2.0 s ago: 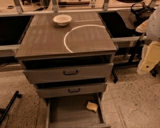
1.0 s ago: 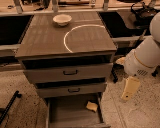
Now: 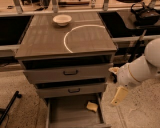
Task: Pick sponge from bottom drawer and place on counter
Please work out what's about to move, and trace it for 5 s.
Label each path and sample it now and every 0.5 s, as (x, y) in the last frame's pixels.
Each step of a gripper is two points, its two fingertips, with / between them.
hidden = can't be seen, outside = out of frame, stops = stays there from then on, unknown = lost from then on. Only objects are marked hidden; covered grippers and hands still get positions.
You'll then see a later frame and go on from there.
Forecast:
robot gripper: (109, 70)/(111, 105) (102, 75)/(100, 107) (98, 76)/(96, 107) (98, 81)/(93, 111) (97, 87)/(93, 115) (97, 92)/(93, 118) (96, 92)/(92, 118) (95, 93)/(93, 117) (95, 94)/(92, 117) (95, 96)/(93, 118) (95, 98)/(93, 120)

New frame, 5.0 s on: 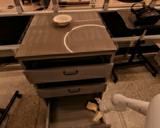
yellow sponge: (92, 106) (92, 106) (92, 106) (92, 106) (92, 106) (92, 106) (92, 106) (92, 107) (92, 110) (92, 110) (93, 111)
robot gripper: (95, 98)/(93, 120) (94, 100)/(92, 120) (94, 100)/(92, 120) (94, 100)/(92, 119) (94, 99)/(92, 119) (93, 100)/(91, 118) (93, 101)/(91, 118) (92, 101)/(90, 117) (90, 104)/(89, 113) (90, 106)/(89, 113) (90, 107)/(90, 112)

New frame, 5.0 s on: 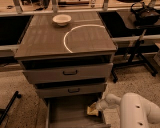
yellow sponge: (93, 111) (93, 111) (94, 111) (94, 110) (93, 109) (93, 106) (93, 103) (92, 102) (88, 99) (84, 92) (82, 89)
robot gripper: (90, 107)/(90, 112) (90, 107)/(90, 112) (91, 107)/(91, 111) (91, 106)/(91, 109) (91, 104)/(91, 108) (90, 101)/(91, 105) (90, 98)/(91, 103) (88, 98)/(90, 102) (84, 96)/(86, 100) (80, 87)/(82, 92) (78, 85)/(81, 90)

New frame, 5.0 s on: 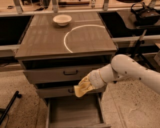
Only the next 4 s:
yellow sponge: (82, 89) (86, 79) (90, 64) (89, 59) (90, 52) (92, 42) (94, 33) (92, 31) (91, 28)
robot gripper: (78, 85)/(81, 90) (82, 74)/(84, 79) (87, 57)/(88, 63) (86, 53)/(87, 59) (86, 45)/(87, 51) (88, 36)/(88, 41) (90, 27)/(90, 31) (88, 25)/(89, 29) (87, 22)/(88, 26)

